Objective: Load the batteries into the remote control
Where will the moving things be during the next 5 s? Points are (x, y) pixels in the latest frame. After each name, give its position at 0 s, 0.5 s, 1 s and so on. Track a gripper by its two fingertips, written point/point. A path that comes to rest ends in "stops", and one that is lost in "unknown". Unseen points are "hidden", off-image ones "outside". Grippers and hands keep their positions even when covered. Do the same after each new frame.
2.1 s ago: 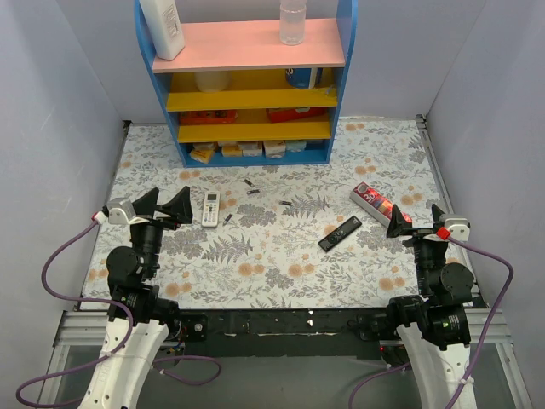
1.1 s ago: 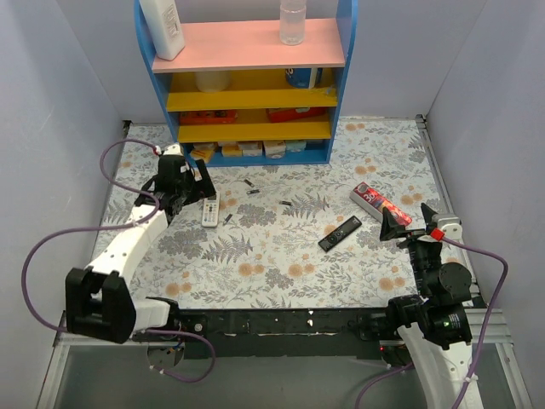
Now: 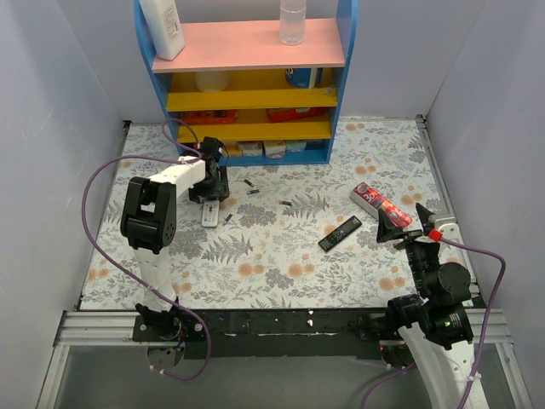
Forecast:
white remote control: (210, 209) (214, 207) (224, 206) (252, 213) (273, 220) (275, 221) (276, 222) (274, 221) (275, 220) (273, 221) (267, 225)
robot's left gripper: (199, 202)/(220, 200) (205, 204)/(219, 202) (218, 192)/(231, 188) (251, 198)/(258, 198) (274, 201)/(276, 205) (276, 205)/(277, 210) (267, 200)/(278, 206) (260, 208)/(281, 208) (258, 209)/(277, 208) (266, 209)/(276, 209) (268, 211)/(273, 211)
robot's right gripper: (381, 208)/(415, 203) (380, 211)/(414, 205) (350, 216)/(377, 203) (306, 229)/(317, 215) (278, 245)/(282, 226) (272, 244)/(274, 235) (274, 244)/(279, 233) (270, 239)/(281, 229) (271, 238)/(284, 228) (269, 240)/(282, 230) (267, 244)/(280, 233)

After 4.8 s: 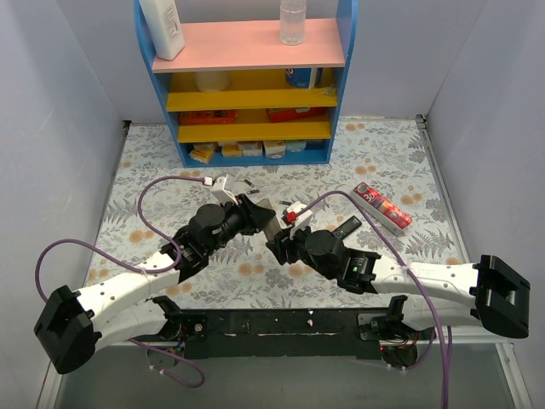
white remote control: (270, 222) (265, 227) (267, 243) (266, 243) (265, 242) (263, 242) (262, 242) (261, 242) stops
robot's left gripper: (268, 210)/(272, 210) (264, 215)/(269, 215) (269, 230)/(274, 231) (271, 233)/(275, 233) (273, 234)/(277, 234) (273, 235)/(277, 234) (272, 236)/(276, 236) (269, 231)/(273, 231) (265, 227)/(269, 226) (261, 237)/(266, 236) (260, 229)/(265, 228)
robot's right gripper: (267, 242)/(280, 232) (267, 250)/(284, 225) (273, 261)/(283, 231) (277, 267)/(285, 236) (275, 266)/(282, 236) (274, 267)/(280, 238) (272, 265)/(277, 239) (271, 257)/(276, 238) (268, 252)/(273, 234) (270, 240)/(277, 224) (266, 259)/(270, 238)

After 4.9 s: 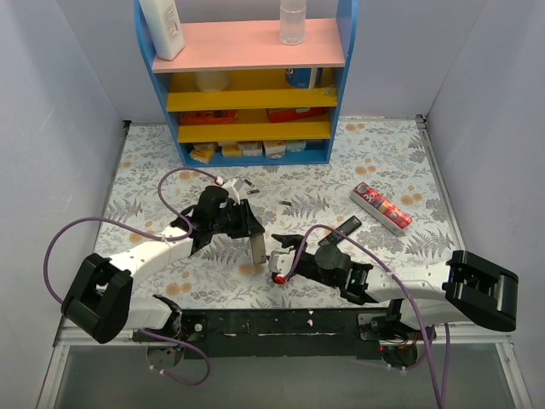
robot's right gripper: (266, 256)/(271, 235) (266, 263)/(269, 244) (265, 261)/(268, 243) (262, 260)/(265, 242) (262, 253)/(266, 237) (265, 245)/(269, 232) (264, 230)/(270, 219) (263, 247)/(269, 229) (265, 263)/(269, 244) stops

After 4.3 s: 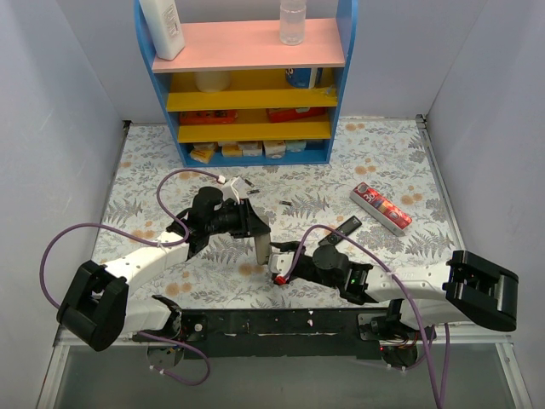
white remote control: (262, 240) (261, 240) (260, 240) (259, 240) (258, 240) (257, 240) (256, 240) (255, 240) stops
robot's left gripper: (266, 229)/(270, 229) (265, 231)/(269, 231) (265, 231)/(269, 231) (265, 231)/(269, 231) (264, 233)/(268, 232) (262, 226)/(267, 226) (263, 222)/(268, 221) (265, 233)/(270, 232) (260, 232)/(265, 231) (258, 230)/(262, 230) (250, 230)/(254, 230)
robot's right gripper: (266, 261)/(269, 243) (267, 260)/(270, 242) (266, 262)/(269, 245) (264, 260)/(267, 243) (263, 261)/(266, 243) (264, 252)/(267, 239) (268, 243)/(271, 233) (267, 236)/(271, 225) (272, 249)/(282, 230) (268, 260)/(281, 245) (264, 245)/(279, 243)

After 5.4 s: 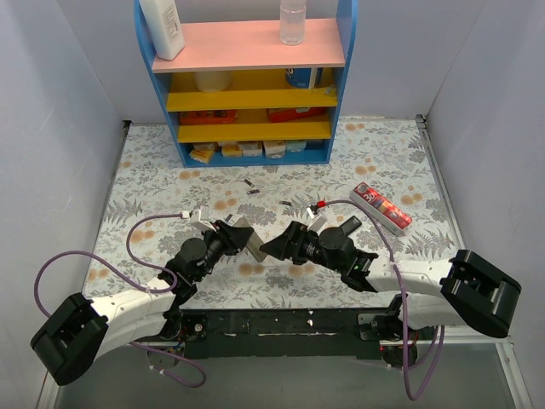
robot's right gripper: (261, 246)/(274, 249) (257, 246)/(268, 250) stops

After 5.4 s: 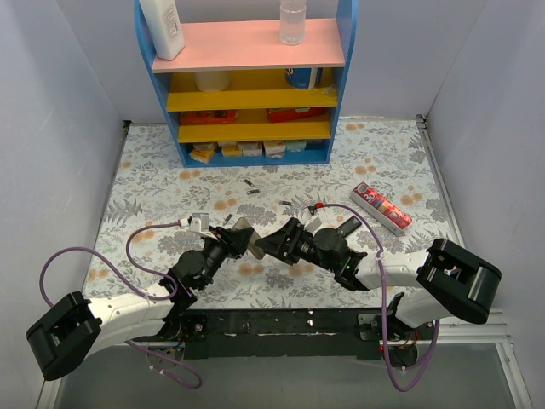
white remote control: (250, 239) (252, 239) (254, 240) (257, 241) (259, 242) (261, 243) (264, 244) (266, 245) (269, 246) (270, 244) (269, 240)
robot's left gripper: (247, 226)/(252, 227) (247, 226)/(251, 226) (248, 227)/(252, 227) (250, 229)/(255, 229) (249, 230)/(253, 230) (257, 229)/(261, 229) (266, 233)/(270, 233) (270, 236)/(274, 237) (273, 234)/(277, 235) stops
robot's right gripper: (256, 241)/(264, 248) (256, 243)/(265, 250) (256, 244)/(265, 251) (255, 244)/(264, 250) (258, 246)/(272, 238) (273, 251)/(285, 226) (278, 264)/(282, 236) (275, 265)/(277, 238) (274, 265)/(277, 239) (274, 265)/(276, 239) (272, 260)/(273, 236)

